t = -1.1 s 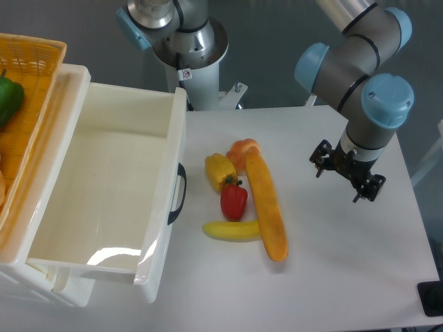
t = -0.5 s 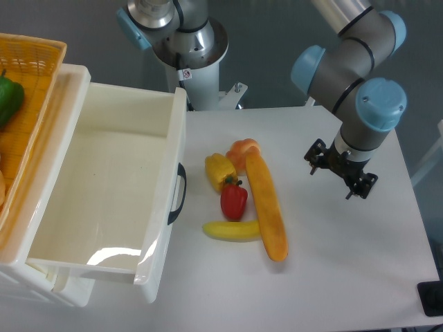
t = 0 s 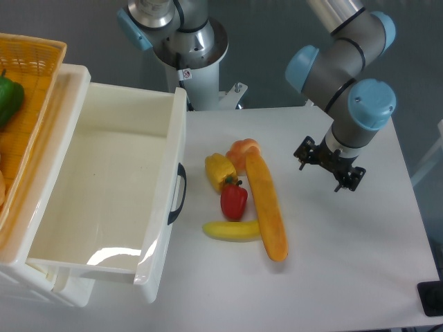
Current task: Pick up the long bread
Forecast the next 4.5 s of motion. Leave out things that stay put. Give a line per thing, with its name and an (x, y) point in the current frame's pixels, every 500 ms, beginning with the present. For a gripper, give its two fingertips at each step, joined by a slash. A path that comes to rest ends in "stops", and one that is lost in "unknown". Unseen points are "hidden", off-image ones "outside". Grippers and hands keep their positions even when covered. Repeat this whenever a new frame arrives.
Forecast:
long bread: (267, 206) (267, 206) (267, 206) (267, 206) (267, 206) (266, 207) (287, 197) (308, 188) (330, 177) (345, 169)
gripper: (337, 186)/(304, 166) (323, 190)/(287, 180) (305, 207)/(269, 203) (292, 222)/(257, 221) (290, 227)/(255, 225) (278, 230)/(269, 230) (286, 229)/(283, 229) (311, 216)/(308, 215) (336, 198)/(332, 196) (346, 186)/(339, 183)

